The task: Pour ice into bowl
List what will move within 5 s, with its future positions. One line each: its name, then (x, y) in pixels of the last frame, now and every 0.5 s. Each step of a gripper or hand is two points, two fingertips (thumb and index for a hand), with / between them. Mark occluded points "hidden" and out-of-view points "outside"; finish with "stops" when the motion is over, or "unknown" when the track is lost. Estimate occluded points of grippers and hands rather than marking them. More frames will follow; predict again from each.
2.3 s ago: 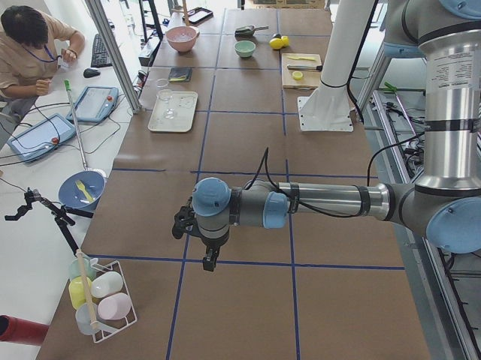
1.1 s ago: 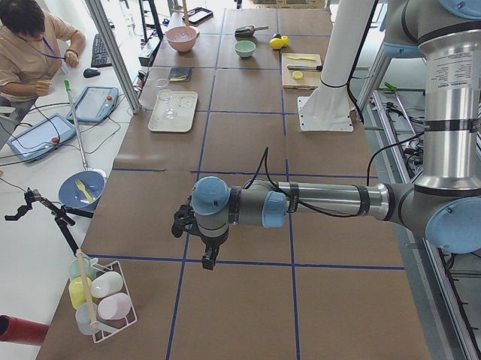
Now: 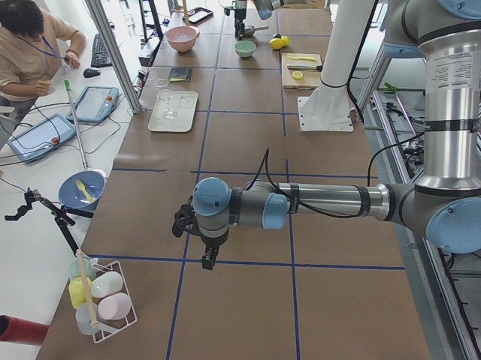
green bowl: (245, 49) (238, 59) (230, 68) (224, 81) (228, 108) (231, 127) (234, 132) stops
hand on the right: (65, 59)/(71, 67) (65, 59)/(71, 67) (65, 59)/(71, 67) (65, 59)/(71, 67) (65, 56)/(72, 62) (54, 48)/(56, 50) (40, 48)/(36, 45) (43, 72)/(46, 76) (44, 72)/(49, 76) (46, 69)/(51, 74) (45, 67)/(50, 72)
robot's left gripper: (211, 263)/(220, 237) (212, 264)/(220, 237) (211, 263)/(220, 237) (211, 262)/(220, 236) (211, 262)/(220, 235) (211, 260)/(221, 234) (211, 258)/(220, 231) (201, 251)/(213, 226) (197, 247)/(210, 223) (186, 239)/(203, 218) (172, 219)/(191, 201)
robot's right gripper: (241, 40)/(237, 36) (240, 44)/(238, 42) (231, 47)/(231, 47) (222, 76)/(221, 76) (225, 105)/(226, 105) (233, 122)/(233, 121) (232, 119)/(233, 113) (222, 85)/(221, 75) (215, 44)/(210, 36) (231, 13)/(226, 7) (239, 8)/(237, 2)

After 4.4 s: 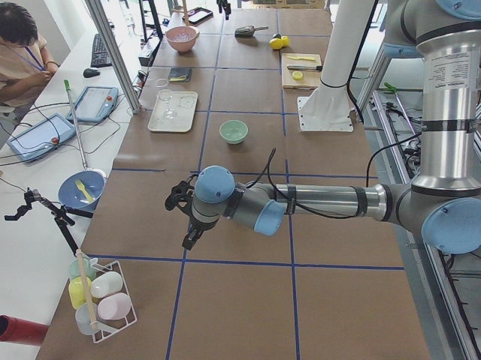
hand on the left: (49, 72)/(53, 75) (49, 72)/(53, 75) (49, 72)/(53, 75) (45, 70)/(48, 73) (35, 64)/(39, 68) (26, 59)/(30, 63) outside outside outside outside outside
hand on the right: (46, 70)/(51, 74) (45, 67)/(50, 73) (45, 65)/(49, 71) (42, 61)/(45, 67) (37, 55)/(37, 61) (33, 50)/(29, 54) outside outside outside outside (36, 34)/(33, 31)
robot's left gripper: (190, 243)/(206, 220) (172, 224)/(192, 205) (186, 205)/(201, 186) (214, 199)/(224, 180) (229, 204)/(236, 185) (240, 208)/(244, 190) (233, 212)/(236, 194) (229, 211)/(232, 193) (226, 213)/(229, 195) stops
robot's right gripper: (227, 18)/(221, 12) (239, 8)/(237, 2) stops

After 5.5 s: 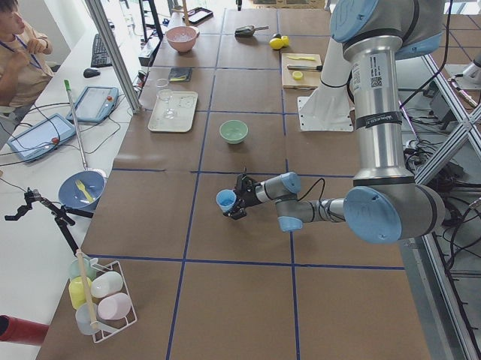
light blue cup: (226, 200) (226, 200) (225, 196) (224, 189) (221, 173) (217, 157) (218, 148) (221, 142) (223, 139) stops
hand on the left: (21, 52)/(26, 55) (38, 62)/(42, 65) outside outside outside outside outside outside outside outside outside
hand on the right: (32, 47)/(29, 52) (42, 63)/(38, 68) (46, 67)/(45, 72) (48, 69)/(50, 74) outside outside outside outside outside outside outside
robot's left gripper: (224, 214)/(227, 196) (223, 215)/(226, 197) (223, 212)/(225, 200) (219, 193)/(225, 183) (213, 170)/(221, 163) (208, 160)/(217, 156) (203, 155)/(211, 152) (209, 144)/(216, 146) (217, 139)/(224, 144) (217, 135)/(224, 144) (216, 134)/(221, 145)

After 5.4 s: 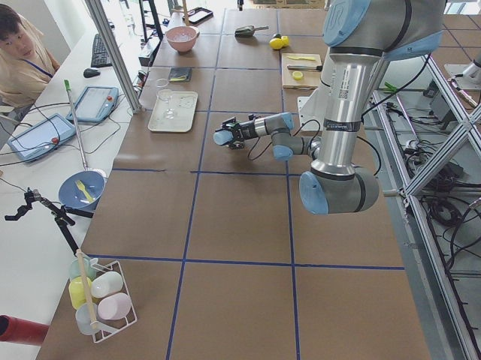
light blue cup: (223, 137) (224, 136) (224, 134) (224, 132) (226, 128) (232, 123) (238, 118) (238, 120) (234, 137) (230, 162) (225, 186)
robot's left gripper: (215, 132)/(220, 144) (216, 131)/(220, 144) (217, 129)/(220, 142) (216, 127)/(220, 141) (217, 120)/(220, 134) (219, 120)/(224, 130) (227, 123)/(235, 123) (231, 127)/(239, 118) (231, 146)/(237, 134) (222, 178)/(227, 165) (217, 204)/(220, 191)

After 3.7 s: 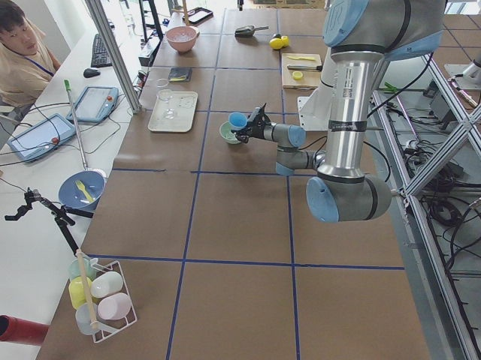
light blue cup: (238, 121) (233, 146) (228, 171) (223, 195) (224, 199) (226, 200) (228, 201) (229, 201) (229, 202) (229, 202) hidden
hand on the left: outside outside outside outside outside outside outside outside outside (32, 103)/(35, 106) (43, 96)/(46, 97)
robot's left gripper: (232, 132)/(238, 121) (229, 157)/(234, 145) (219, 189)/(223, 176) (217, 209)/(219, 196) (217, 213)/(219, 200) (220, 212)/(223, 199) (223, 212)/(226, 198) (224, 213)/(228, 196) (224, 209)/(229, 192) (222, 207)/(228, 190) (211, 202)/(220, 186)

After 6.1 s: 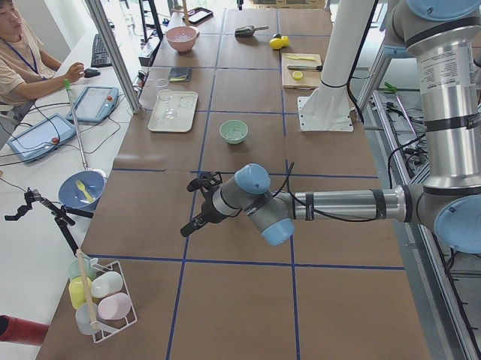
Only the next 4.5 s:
green bowl: (234, 132) (234, 132) (234, 132) (234, 132) (234, 132) (234, 132) (234, 132) (233, 132) (230, 129) (223, 117)
hand on the left: (80, 72)/(84, 66) (85, 75)/(90, 69) (88, 76)/(94, 71) (87, 76)/(93, 71) (88, 76)/(93, 70) (88, 75)/(93, 69) (90, 76)/(97, 71) stops
robot's left gripper: (182, 235)/(201, 222) (192, 273)/(206, 248) (221, 268)/(225, 240) (217, 265)/(222, 237) (210, 271)/(217, 243) (206, 270)/(214, 242) stops
robot's right gripper: (240, 7)/(238, 1) (239, 7)/(237, 1) (236, 8)/(233, 4) (228, 25)/(225, 21) (225, 56)/(224, 50) (220, 92)/(222, 84) (226, 121)/(227, 111) (231, 127)/(231, 122) (228, 119)/(228, 119) (220, 92)/(220, 92)

